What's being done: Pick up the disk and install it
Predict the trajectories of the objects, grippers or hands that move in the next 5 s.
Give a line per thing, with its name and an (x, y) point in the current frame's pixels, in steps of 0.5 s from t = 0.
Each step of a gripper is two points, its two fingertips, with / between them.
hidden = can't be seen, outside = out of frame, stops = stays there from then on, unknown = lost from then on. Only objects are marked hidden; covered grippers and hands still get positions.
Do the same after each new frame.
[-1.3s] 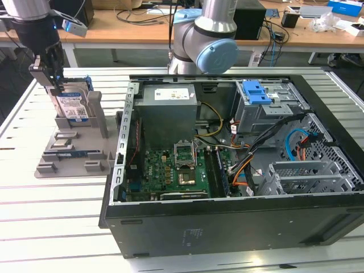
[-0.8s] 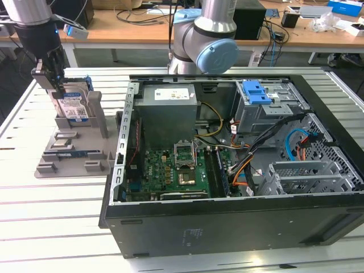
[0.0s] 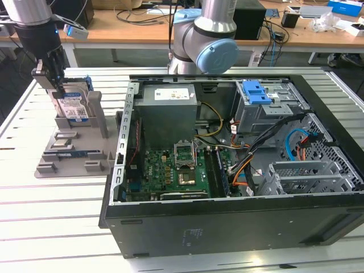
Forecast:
hard disk in blue caddy: (73, 102) (73, 100) (72, 99) (71, 97) (69, 91) (67, 85) (65, 80) (62, 74) (61, 70) (59, 67) (58, 63)
gripper: (64, 90)/(60, 99) (64, 92)/(61, 98) (64, 92)/(61, 98) (62, 89)/(60, 95) (59, 80)/(56, 86) (54, 68)/(51, 74) (52, 64)/(49, 70) (50, 60)/(47, 66) (49, 56)/(46, 62) (48, 54)/(45, 60) (46, 50)/(43, 56)

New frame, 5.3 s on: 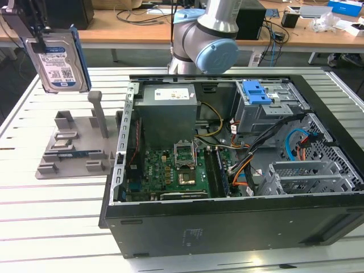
hard disk in blue caddy: (57, 61) (56, 57) (54, 53) (52, 48) (50, 44) (48, 39) (45, 33) (43, 28) (42, 23) (40, 19) (38, 15)
gripper: (45, 47)/(42, 53) (43, 42)/(39, 48) (42, 38)/(38, 44) (40, 34)/(35, 39) (37, 28)/(33, 33) (34, 20)/(29, 25) (32, 15)/(27, 20) (29, 9)/(24, 14) (26, 2)/(21, 6) outside outside

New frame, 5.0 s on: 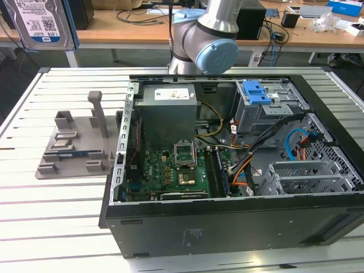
hard disk in blue caddy: (38, 15) (36, 11) (35, 8) (34, 6) (33, 5) (33, 5) (34, 5) (37, 5) (46, 5) (59, 6) (73, 7)

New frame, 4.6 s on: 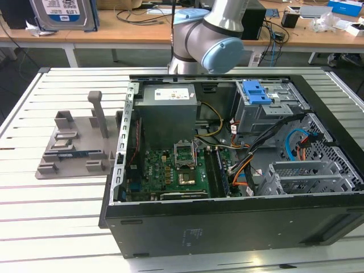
hard disk in blue caddy: (62, 6) (76, 8) (89, 10) (103, 12) (114, 16) (120, 20) (123, 22) (124, 23) stops
gripper: outside outside outside outside outside outside/(107, 3) outside/(111, 4) (112, 0)/(111, 5) (112, 1)/(111, 6) stops

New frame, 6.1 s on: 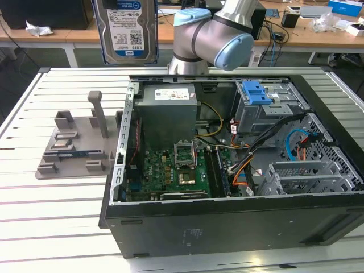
hard disk in blue caddy: (127, 26) (128, 27) (128, 28) (128, 28) (128, 29) (129, 31) (128, 33) (128, 37) (138, 39) (150, 41) (162, 42)
gripper: (115, 4)/(114, 10) (116, 6)/(115, 11) (116, 6)/(115, 12) (117, 7)/(116, 13) (117, 8)/(116, 14) (118, 10)/(116, 16) (117, 12)/(116, 18) (117, 16)/(116, 22) (122, 18)/(121, 25) (139, 20)/(139, 27) (154, 22)/(155, 28)

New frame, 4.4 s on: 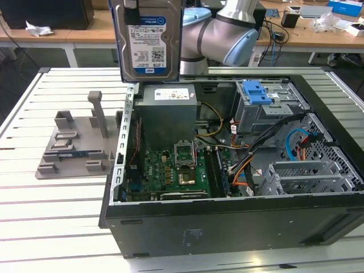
hard disk in blue caddy: (148, 40) (160, 42) (171, 43) (179, 46) (186, 49) (192, 52) (199, 55) (202, 58) (203, 61) (204, 64) (206, 68)
gripper: (136, 20)/(136, 26) (151, 21)/(152, 28) (161, 22)/(162, 29) (170, 23)/(171, 30) (180, 24)/(182, 31) (185, 28)/(188, 36) (188, 33)/(190, 41) (189, 37)/(192, 46) (190, 41)/(193, 50) (190, 43)/(193, 52) (191, 47)/(194, 57)

